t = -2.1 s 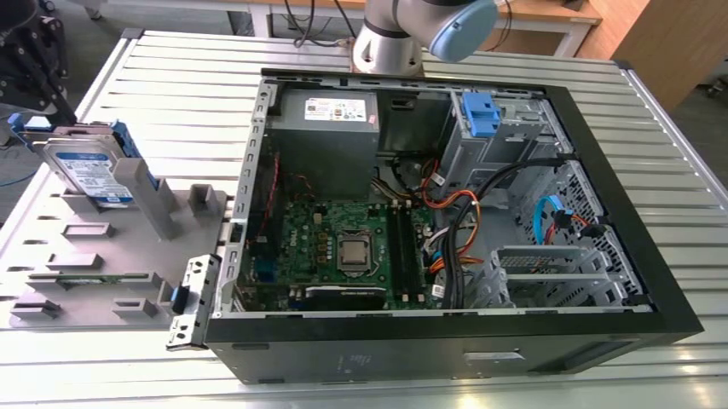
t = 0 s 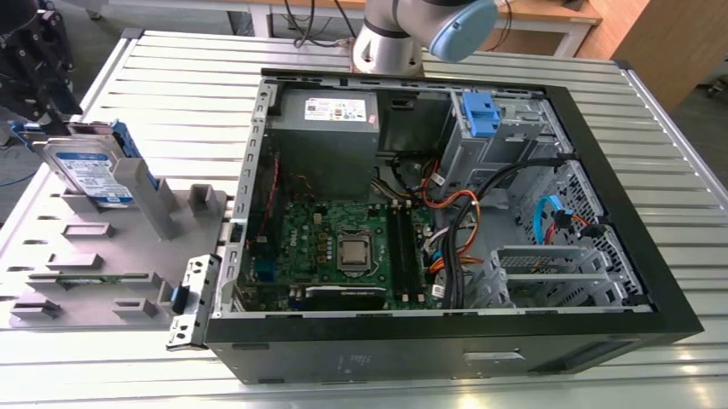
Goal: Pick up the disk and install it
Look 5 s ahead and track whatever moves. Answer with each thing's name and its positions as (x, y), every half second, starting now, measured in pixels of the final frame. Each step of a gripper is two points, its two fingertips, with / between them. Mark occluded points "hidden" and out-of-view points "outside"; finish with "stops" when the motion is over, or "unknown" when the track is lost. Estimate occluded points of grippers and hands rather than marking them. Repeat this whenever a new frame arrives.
gripper: (80, 125)/(70, 142) (82, 118)/(66, 147) (85, 120)/(67, 150) (88, 125)/(71, 156) (92, 131)/(76, 161) (96, 136)/(80, 166) (97, 138)/(81, 168) stops

